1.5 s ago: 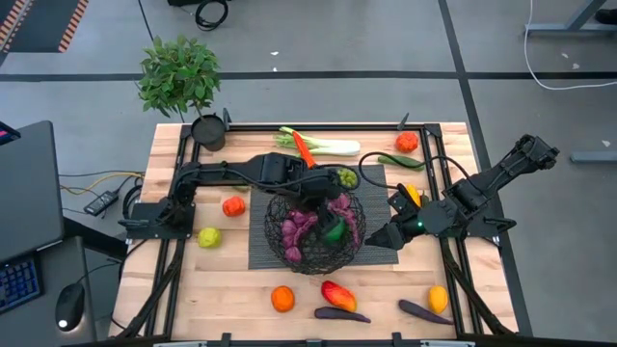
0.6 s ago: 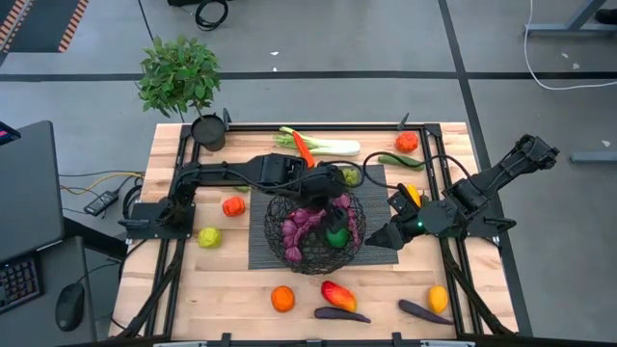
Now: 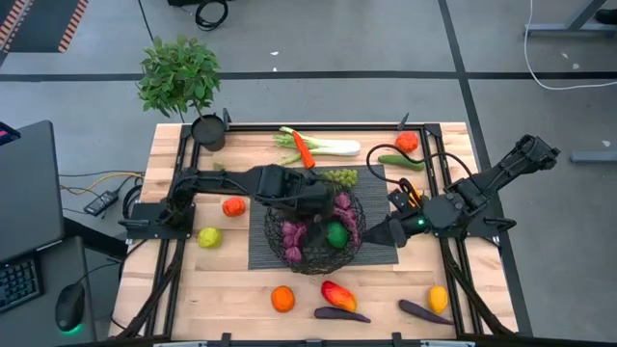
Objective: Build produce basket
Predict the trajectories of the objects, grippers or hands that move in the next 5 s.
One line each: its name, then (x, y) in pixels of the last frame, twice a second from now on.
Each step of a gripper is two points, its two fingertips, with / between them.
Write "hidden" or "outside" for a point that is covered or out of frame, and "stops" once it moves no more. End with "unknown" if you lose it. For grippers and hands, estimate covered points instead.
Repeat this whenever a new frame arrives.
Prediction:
purple eggplant: (340, 314) (340, 314) (340, 314) (340, 314) (340, 314) (340, 315) (340, 315) (340, 316) (343, 318) (345, 294) (328, 255)
robot's left gripper: (303, 209)/(317, 233) (296, 190)/(307, 217) (317, 198)/(326, 226) (338, 222)/(352, 247) (347, 228)/(363, 248) (346, 233)/(361, 254) (344, 234)/(359, 256) (343, 235)/(358, 258) (342, 235)/(357, 257) (343, 234)/(358, 257) (344, 210)/(352, 237)
robot's right gripper: (361, 238)/(364, 234) (356, 228)/(358, 222) (363, 252)/(367, 245) (373, 307)/(378, 292) (367, 336)/(363, 312) (364, 333)/(366, 311) (356, 320)/(359, 306) (356, 320)/(358, 308) (362, 327)/(362, 324) (368, 291)/(368, 288) (346, 245)/(348, 239)

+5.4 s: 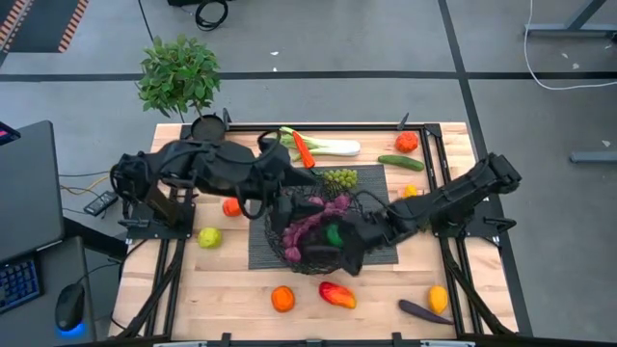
red-orange mango: (337, 295) (337, 295) (337, 295) (338, 294) (338, 289) (336, 275) (330, 257) (323, 239) (318, 238) (313, 248) (310, 252)
robot's left gripper: (317, 182)/(325, 208) (324, 193)/(334, 217) (326, 201)/(334, 217) (326, 202)/(335, 217) (330, 199)/(338, 212) (331, 204)/(337, 216) (328, 205)/(333, 217) (282, 180)/(287, 191) (269, 176)/(273, 193) (266, 175)/(275, 199) (266, 177)/(278, 196)
robot's right gripper: (343, 260)/(351, 245) (356, 291)/(364, 274) (348, 311)/(353, 292) (341, 302)/(348, 281) (337, 298)/(345, 278) (340, 287)/(345, 271) (344, 312)/(346, 294) (318, 255)/(328, 240) (321, 247)/(338, 233) (360, 267)/(374, 249) (393, 293)/(406, 271)

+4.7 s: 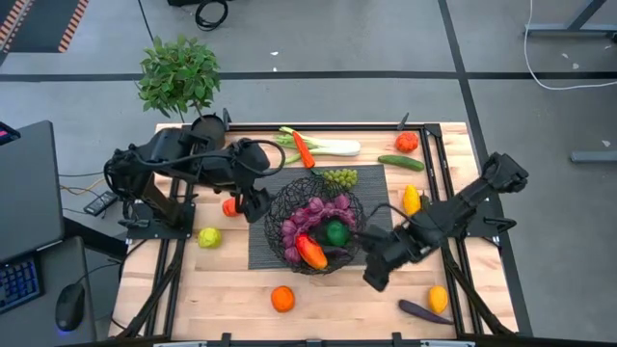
purple eggplant: (423, 312) hidden hidden hidden (426, 314) (425, 315) (423, 316) (418, 304) (364, 255) (325, 232) (323, 235)
robot's left gripper: (266, 176)/(276, 198) (269, 183)/(282, 201) (269, 198)/(279, 218) (270, 199)/(280, 219) (275, 201)/(287, 221) (276, 200)/(287, 219) (276, 200)/(287, 220) (276, 200)/(287, 220) (273, 191)/(285, 210) (257, 184)/(268, 204) (257, 156)/(270, 174)
robot's right gripper: (370, 277)/(383, 257) (402, 301)/(416, 280) (407, 308)/(420, 289) (415, 322)/(426, 302) (417, 316)/(427, 298) (415, 312)/(423, 300) (412, 309)/(416, 304) (404, 297)/(408, 291) (350, 244)/(355, 239) (324, 222)/(333, 214) (339, 224)/(352, 213)

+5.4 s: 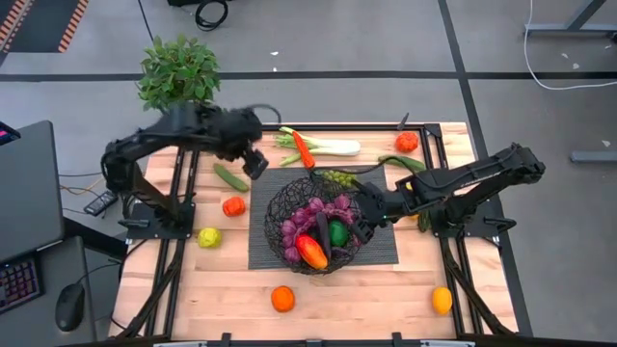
green cucumber: (230, 177) (230, 177) (230, 177) (230, 177) (231, 177) (238, 173) (274, 156) (310, 165) (303, 204) (302, 207) (304, 221)
robot's left gripper: (245, 146)/(261, 161) (227, 170)/(245, 174) (232, 165)/(250, 158) (225, 181)/(241, 171) (224, 185)/(237, 174) (231, 182)/(240, 175) (278, 160)/(283, 154) (320, 160)/(325, 161) (300, 205)/(306, 212) stops
robot's right gripper: (351, 231)/(363, 219) (356, 234)/(368, 221) (363, 237)/(374, 221) (363, 226)/(376, 212) (366, 227)/(379, 213) (370, 227)/(383, 213) (386, 221)/(401, 207) (396, 210)/(411, 198) (388, 223)/(401, 210) (382, 228)/(395, 216) (380, 229)/(393, 217)

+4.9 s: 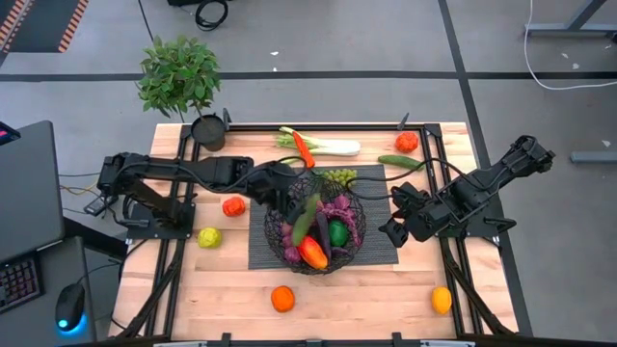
green cucumber: (305, 220) (301, 224) (298, 228) stops
robot's left gripper: (299, 204)/(306, 211) (300, 196)/(309, 214) (296, 199)/(308, 215) (285, 204)/(300, 215) (253, 181)/(271, 193) (230, 186)/(249, 200) (223, 203)/(240, 218) (220, 210)/(239, 222) (225, 198)/(242, 212) (227, 197)/(242, 212) (221, 205)/(236, 221)
robot's right gripper: (381, 229)/(393, 217) (379, 226)/(392, 214) (380, 227)/(392, 214) (380, 226)/(392, 214) (378, 221)/(390, 208) stops

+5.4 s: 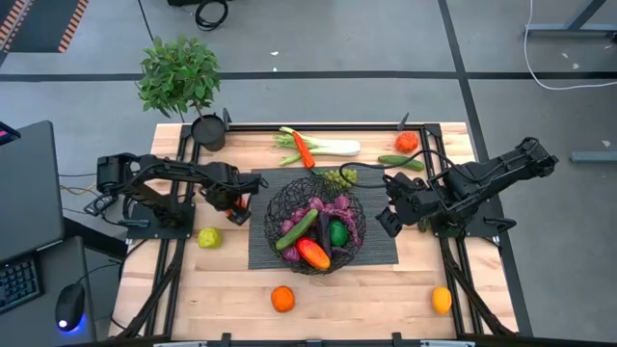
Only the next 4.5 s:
small red-orange pepper: (235, 204) (246, 195) (271, 180) (283, 198) (295, 216) (285, 224) (280, 227) stops
robot's left gripper: (221, 208)/(233, 218) (235, 203)/(245, 211) (261, 189)/(270, 197) (288, 206)/(294, 217) (279, 210)/(285, 224) (279, 202)/(287, 225) (273, 174)/(285, 196) (268, 163)/(286, 175) (263, 168)/(282, 179) (249, 171)/(269, 182)
robot's right gripper: (377, 217)/(389, 204) (378, 212)/(390, 199) (380, 213)/(392, 200) (379, 213)/(392, 200) (375, 217)/(387, 204) (373, 214)/(386, 202) (399, 203)/(417, 195) (402, 204)/(421, 199) (402, 201)/(420, 199) (399, 210)/(416, 207)

